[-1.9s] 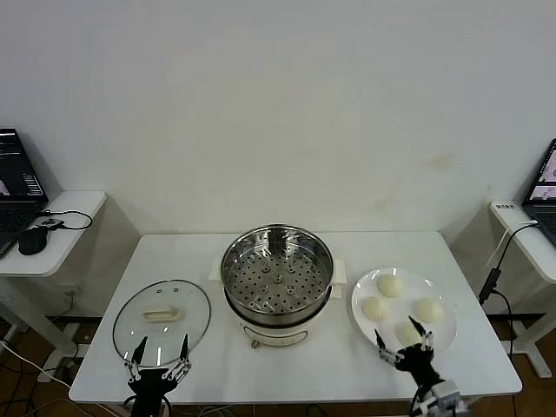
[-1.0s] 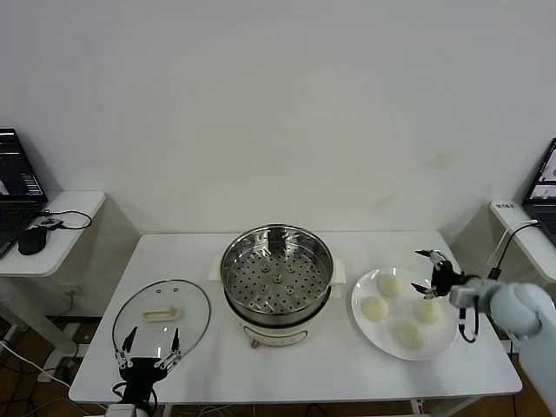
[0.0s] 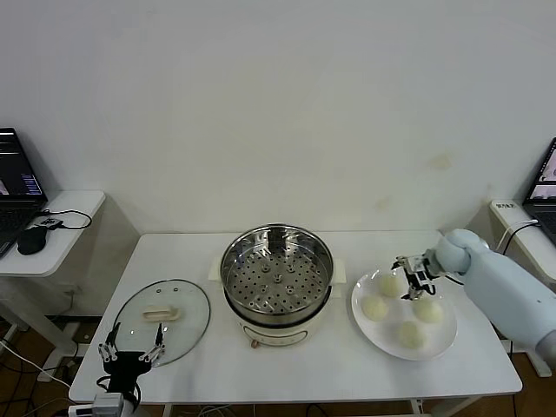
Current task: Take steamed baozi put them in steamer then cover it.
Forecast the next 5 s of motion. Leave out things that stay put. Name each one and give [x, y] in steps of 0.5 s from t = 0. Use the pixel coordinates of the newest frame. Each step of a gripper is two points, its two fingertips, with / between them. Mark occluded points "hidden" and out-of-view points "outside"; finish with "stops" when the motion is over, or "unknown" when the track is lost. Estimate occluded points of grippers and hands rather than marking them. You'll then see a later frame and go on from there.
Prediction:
white baozi: [390, 285] [388, 284] [380, 278] [341, 253] [302, 227] [281, 234] [268, 247] stops
robot's left gripper: [117, 323]/[158, 323] [116, 322]/[157, 323] [118, 321]/[159, 322] [116, 316]/[158, 317] [108, 313]/[151, 313] [104, 309]/[147, 309] [103, 308]/[146, 307] [99, 307]/[143, 306] [96, 304]/[141, 304] [97, 305]/[142, 305] [92, 308]/[137, 308]
robot's right gripper: [391, 273]/[399, 300] [388, 278]/[393, 296] [389, 263]/[395, 282] [354, 207]/[360, 228] [289, 215]/[302, 234] [265, 239]/[284, 252] [258, 242]/[283, 252] [270, 221]/[296, 239] [334, 220]/[351, 248] [387, 263]/[398, 293] [386, 289]/[395, 319]

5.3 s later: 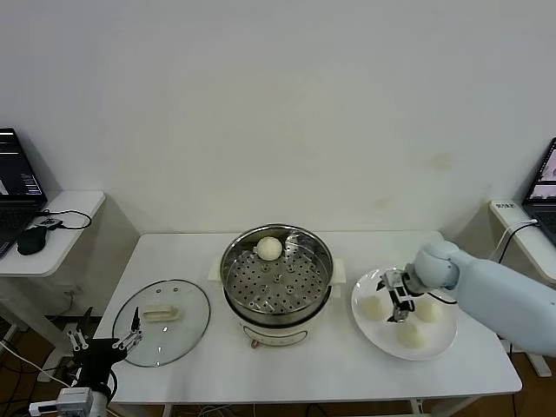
white baozi: [375, 308] [375, 306] [362, 289] [332, 251] [288, 251] [254, 266] [245, 269] stops
robot's left gripper: [90, 307]/[135, 307] [91, 307]/[136, 307] [92, 304]/[137, 304] [91, 303]/[137, 302] [81, 298]/[128, 297] [80, 299]/[127, 298] [80, 299]/[127, 298] [84, 298]/[131, 298] [94, 303]/[140, 303] stops
robot's right gripper: [376, 294]/[384, 323] [371, 298]/[378, 322] [377, 271]/[383, 294] [333, 223]/[338, 249] [276, 246]/[279, 271] [249, 258]/[251, 283] [251, 252]/[254, 283] [315, 239]/[326, 270] [392, 279]/[405, 312] [419, 315]/[431, 348] [418, 323]/[429, 356]

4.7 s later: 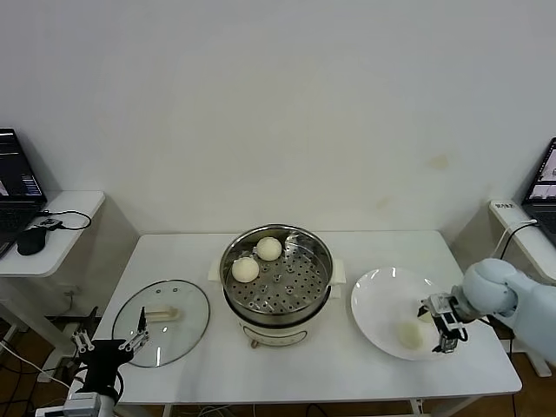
white baozi: [410, 334] [410, 334] [410, 326] [403, 307] [369, 246] [316, 256] [284, 275] [268, 289] stops
robot's left gripper: [95, 307]/[141, 307] [94, 305]/[140, 305] [94, 304]/[140, 304] [96, 302]/[142, 303] [94, 303]/[140, 303] [85, 297]/[133, 297] [79, 295]/[127, 294] [82, 295]/[129, 293] [83, 293]/[130, 292] [87, 291]/[134, 291] [92, 296]/[137, 297]
robot's right gripper: [420, 321]/[432, 354] [415, 324]/[425, 356] [412, 325]/[419, 351] [402, 293]/[408, 318] [364, 231]/[370, 257] [309, 244]/[321, 268] [269, 269]/[288, 288] [260, 283]/[283, 299] [270, 260]/[296, 282] [332, 235]/[349, 265] [404, 261]/[415, 292]

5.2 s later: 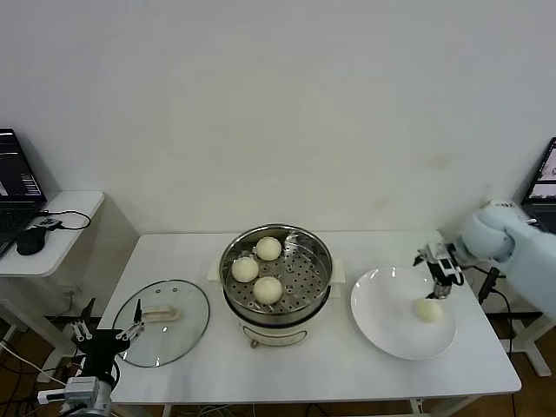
white baozi: [428, 310] [428, 310] [428, 310] [427, 304] [410, 271] [346, 240] [305, 249] [299, 261] [296, 267] stops
robot's left gripper: [92, 298]/[137, 299] [91, 299]/[136, 300] [88, 299]/[133, 300] [88, 301]/[133, 301] [91, 299]/[136, 299] [86, 298]/[132, 298] [82, 296]/[128, 296] [82, 297]/[127, 297] [80, 299]/[125, 298] [86, 302]/[130, 301] [87, 312]/[130, 314]
robot's right gripper: [418, 270]/[428, 301] [432, 292]/[440, 322] [425, 297]/[431, 325] [427, 298]/[432, 321] [407, 261]/[412, 284] [338, 227]/[342, 252] [301, 243]/[303, 267] [297, 257]/[298, 280] [300, 236]/[301, 267] [305, 208]/[293, 239] [364, 207]/[334, 227]

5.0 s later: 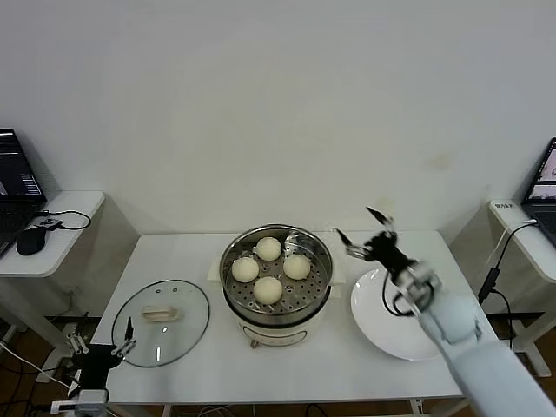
glass lid with cream handle: [162, 323] [162, 323] [162, 323] [162, 323] [162, 323] [162, 323] [162, 323] [160, 322] [150, 319] [128, 309] [149, 287]
robot's left gripper: [86, 312]/[129, 316] [93, 315]/[121, 333] [126, 311]/[138, 330] [147, 297]/[156, 316] [153, 292]/[160, 312] [149, 291]/[156, 311] [149, 284]/[156, 304] [153, 288]/[156, 299] [148, 292]/[149, 294] [114, 282]/[115, 283] [131, 251]/[132, 253]
robot's right gripper: [369, 209]/[339, 228] [448, 265]/[411, 270] [471, 307]/[432, 308] [473, 324]/[435, 325] [472, 330]/[433, 331] [467, 334]/[429, 335] [463, 337]/[425, 338] [459, 339]/[421, 340] [454, 336]/[417, 339] [446, 332]/[410, 337] [433, 329]/[398, 336]

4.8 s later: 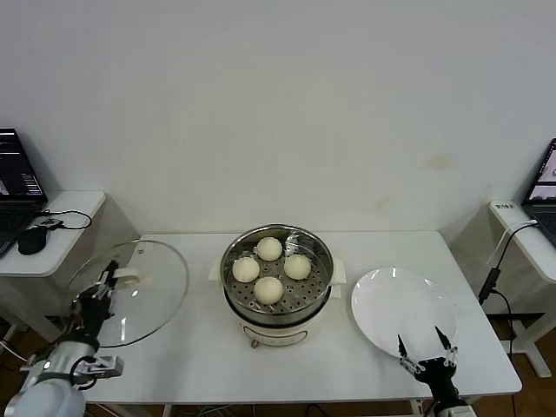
glass lid with cream handle: [126, 294] [183, 277] [231, 266] [252, 267] [273, 268] stops
robot's left gripper: [110, 265]/[112, 266] [167, 243]/[169, 245] [219, 234]/[220, 236] [257, 230]/[258, 232] [267, 233]/[267, 235] [273, 237]/[273, 239] [272, 235]/[273, 243] [245, 244]/[259, 266] [166, 293]/[206, 304] [143, 334]/[182, 330] [150, 350]/[187, 342]
robot's right gripper: [438, 329]/[402, 335] [430, 331]/[394, 339] [425, 338]/[389, 346] [425, 342]/[390, 350] [424, 346]/[389, 355] [423, 348]/[388, 357] [420, 349]/[386, 359] [419, 351]/[385, 360] [410, 351]/[376, 361] [405, 348]/[371, 359] [400, 343]/[365, 352]

